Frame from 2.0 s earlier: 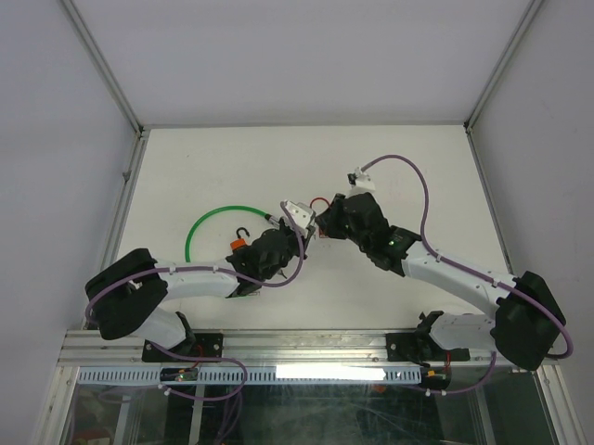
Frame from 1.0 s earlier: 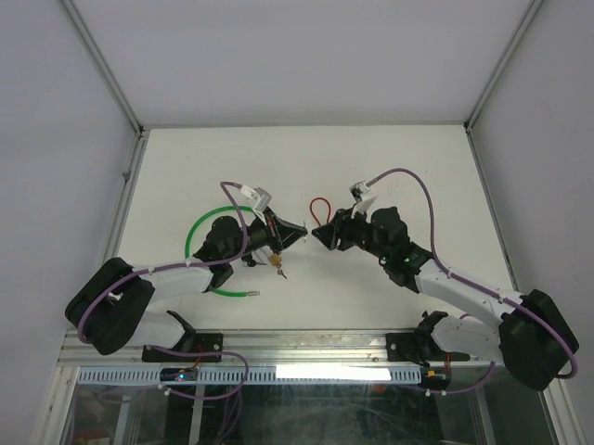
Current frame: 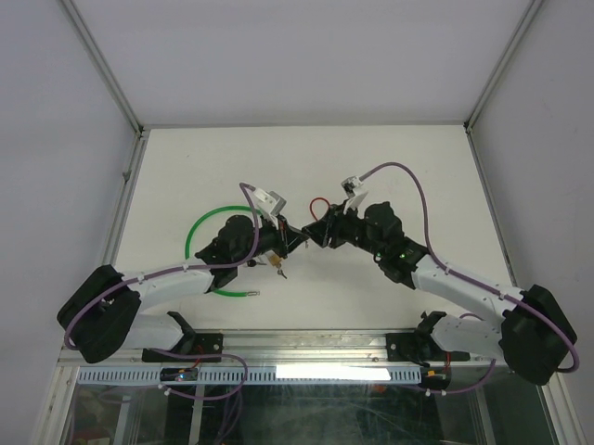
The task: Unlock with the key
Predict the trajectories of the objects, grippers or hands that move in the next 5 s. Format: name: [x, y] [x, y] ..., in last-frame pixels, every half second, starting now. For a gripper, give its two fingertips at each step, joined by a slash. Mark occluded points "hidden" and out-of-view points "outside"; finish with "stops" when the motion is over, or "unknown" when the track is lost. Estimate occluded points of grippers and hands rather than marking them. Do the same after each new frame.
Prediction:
small silver keys: [306, 238] [303, 237] [303, 237] [304, 235] [314, 225] [318, 222] [311, 229] [309, 234] stops
robot's left gripper: [307, 234]/[308, 235] [303, 233]/[304, 233] [303, 231]/[304, 231] [303, 231]/[304, 231] [297, 222]/[310, 230] [292, 221]/[303, 231] [301, 221]/[307, 232] [306, 226]/[309, 232] [308, 229]/[309, 232] stops
robot's right gripper: [303, 228]/[310, 225] [303, 225]/[309, 224] [302, 225]/[305, 225] [302, 224]/[302, 224] [314, 212]/[314, 212] [317, 214]/[317, 214] [309, 219]/[309, 219] [307, 223]/[307, 223] stops

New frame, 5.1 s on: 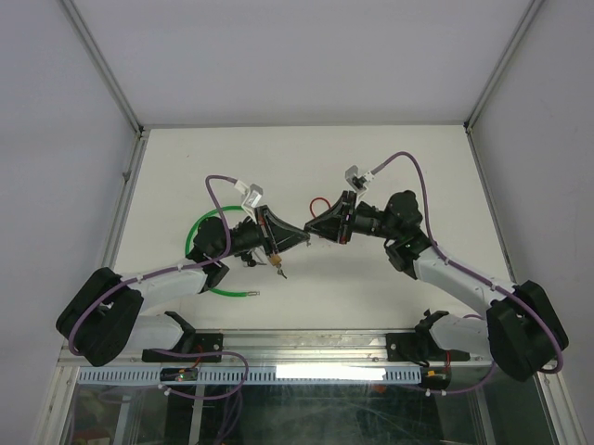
small silver keys: [308, 238] [301, 240] [294, 241] [290, 242] [289, 242] [290, 243] [294, 248] [301, 250] [309, 250] [316, 250] [316, 251]
robot's left gripper: [309, 234]/[309, 234] [300, 235]/[300, 235] [293, 238]/[294, 238] [289, 238]/[290, 238] [288, 238]/[288, 239] [287, 237]/[288, 238] [293, 244]/[293, 244] [303, 254]/[303, 254] [313, 251]/[314, 251] stops
robot's right gripper: [304, 226]/[305, 225] [308, 218]/[327, 207] [322, 212]/[347, 204] [321, 221]/[345, 221] [312, 227]/[332, 226] [318, 231]/[331, 230] [322, 236]/[330, 236] [317, 231]/[325, 233] stops

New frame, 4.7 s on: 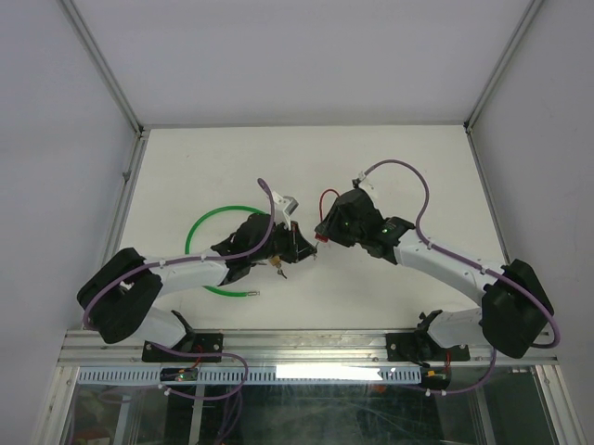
red cable padlock: [327, 217] [325, 218] [324, 219] [323, 220] [322, 221] [317, 221] [311, 219] [308, 219] [310, 221] stops
small silver keys: [316, 251] [316, 251] [316, 251] [316, 251] [315, 251] [313, 251] [308, 251] [304, 251] stops
robot's left gripper: [315, 249]/[316, 249] [316, 251]/[316, 251] [316, 250]/[317, 250] [316, 249]/[316, 249] [315, 250]/[315, 250] [313, 249]/[314, 249] [308, 249]/[308, 249] stops
robot's right gripper: [318, 229]/[326, 233] [318, 232]/[326, 235] [317, 232]/[325, 235] [316, 233]/[324, 236] [315, 234]/[324, 237] [312, 234]/[320, 237] [304, 235]/[312, 237] [301, 233]/[309, 235] [303, 236]/[311, 238] stops

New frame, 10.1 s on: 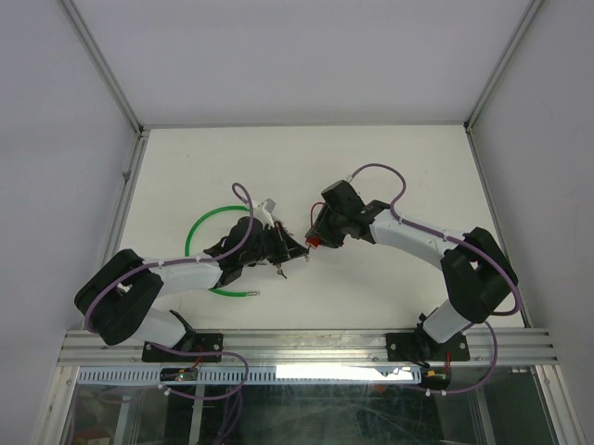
red cable padlock: [316, 225] [316, 225] [316, 224] [315, 223] [314, 222] [311, 218] [307, 221] [304, 222] [303, 221] [308, 223] [305, 227]
robot's left gripper: [306, 249]/[306, 249] [305, 249]/[306, 249] [306, 248]/[306, 248] [306, 247]/[306, 247] [304, 246]/[304, 246] [297, 241]/[298, 241] [298, 244]/[298, 244] [296, 244]/[296, 244] [291, 242]/[296, 241] [283, 236]/[293, 231] [285, 246]/[295, 239]
robot's right gripper: [308, 237]/[316, 241] [308, 236]/[316, 241] [308, 236]/[316, 241] [307, 235]/[315, 240] [305, 234]/[312, 238] [301, 231]/[309, 235] [298, 235]/[305, 239] [295, 236]/[303, 240] [293, 234]/[301, 237] [307, 237]/[316, 238] [307, 253]/[315, 250]

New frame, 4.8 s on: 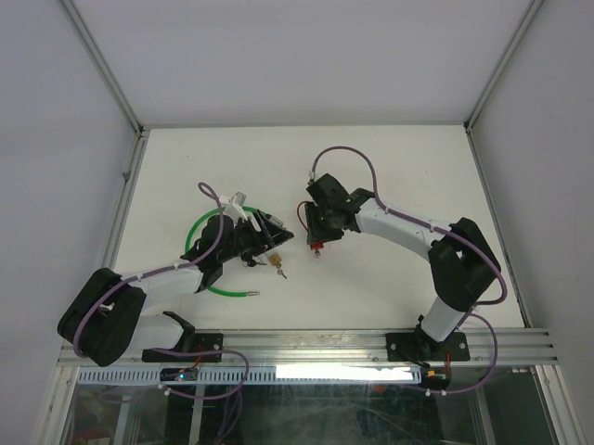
red cable padlock: [311, 225] [299, 230] [288, 233] [285, 233] [284, 234] [284, 234] [283, 234] [285, 229] [286, 228] [284, 223] [285, 218]
small silver keys: [317, 253] [311, 260] [305, 264] hidden hidden hidden hidden hidden hidden hidden hidden
robot's left gripper: [281, 239]/[292, 233] [289, 245]/[296, 238] [297, 238]/[298, 237] [296, 240]/[296, 239] [295, 239]/[295, 239] [295, 237]/[296, 237] [294, 241]/[296, 233] [297, 244]/[299, 238] [302, 241]/[303, 239] [298, 237]/[299, 235] [299, 228]/[300, 227]
robot's right gripper: [310, 242]/[319, 241] [303, 256]/[310, 252] [293, 253]/[300, 248] [290, 250]/[306, 239] [292, 256]/[306, 247] [294, 257]/[302, 252] [294, 259]/[301, 253] [295, 252]/[303, 247] [297, 248]/[305, 243] [292, 237]/[316, 223] [302, 250]/[320, 240]

